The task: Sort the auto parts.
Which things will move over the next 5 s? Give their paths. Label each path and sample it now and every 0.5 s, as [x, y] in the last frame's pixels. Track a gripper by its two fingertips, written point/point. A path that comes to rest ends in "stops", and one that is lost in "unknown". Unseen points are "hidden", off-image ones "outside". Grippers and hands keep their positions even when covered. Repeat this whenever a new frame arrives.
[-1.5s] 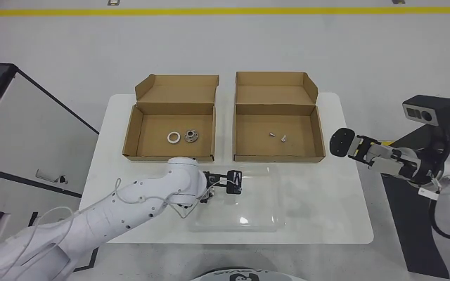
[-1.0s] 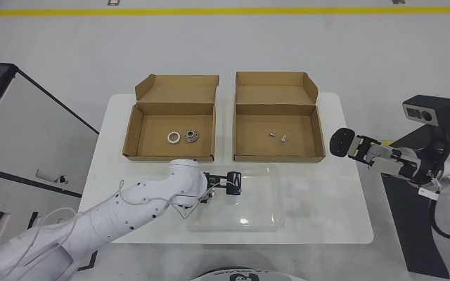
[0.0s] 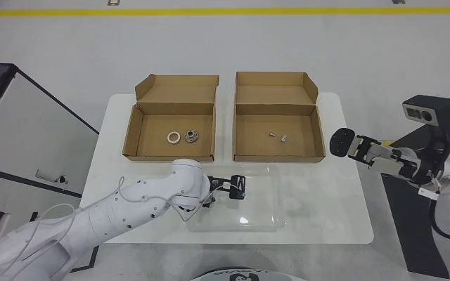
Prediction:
silver metal ring: [207, 195] [207, 195] [207, 195] [208, 196] [210, 200] [210, 202] [210, 202] [210, 202] [210, 202] [210, 199] [217, 188]
robot's left gripper: [213, 184]/[210, 205] [211, 181]/[209, 201] [206, 176]/[203, 195] [209, 183]/[206, 202] [212, 189]/[209, 209] [211, 187]/[209, 205] [209, 189]/[207, 204] [209, 190]/[207, 205] [209, 191]/[207, 205] [210, 195]/[210, 196] [216, 183]/[216, 183]

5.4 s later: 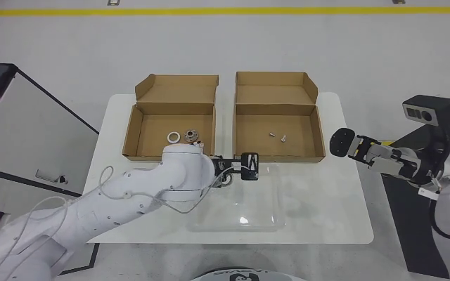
silver metal ring: [224, 178] [230, 156] [221, 145] [216, 140] [211, 133] [193, 128] [163, 132] [170, 142] [187, 155] [173, 153] [159, 152]
robot's left gripper: [224, 172]/[224, 173] [230, 149]/[230, 150] [220, 138]/[220, 139] [211, 131]/[211, 132] [212, 127]/[212, 127] [197, 115]/[197, 116] [172, 119]/[171, 120] [175, 128]/[175, 129] [193, 139]/[193, 140] [108, 140]/[107, 142] [146, 137]/[145, 139]

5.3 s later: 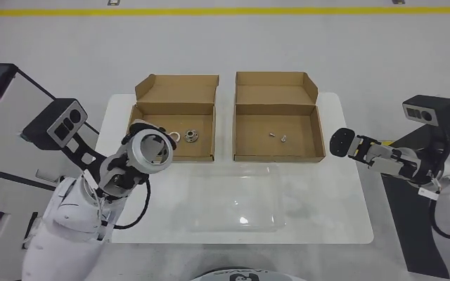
silver metal ring: [150, 151] [112, 141] [143, 132] [188, 107] [194, 92] [196, 98] [185, 108] [172, 115] [163, 124] [158, 133] [158, 137]
robot's left gripper: [160, 134]/[159, 135] [124, 123]/[124, 124] [151, 118]/[151, 119] [188, 100]/[189, 100] [191, 83]/[191, 84] [193, 95]/[194, 95] [179, 105]/[180, 105] [165, 114]/[165, 114] [154, 121]/[154, 122] [151, 133]/[151, 133] [152, 135]/[153, 136]

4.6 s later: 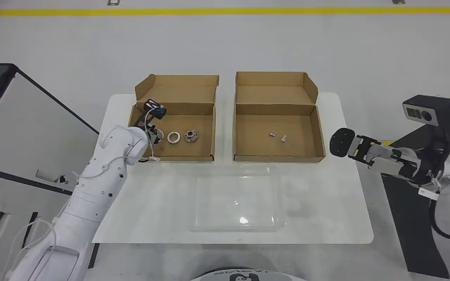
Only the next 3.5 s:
robot's left gripper: [151, 134]/[151, 134] [153, 135]/[153, 136] [144, 130]/[161, 141] [142, 117]/[177, 137] [164, 108]/[202, 132] [145, 102]/[185, 129] [129, 99]/[171, 128] [129, 99]/[171, 128]

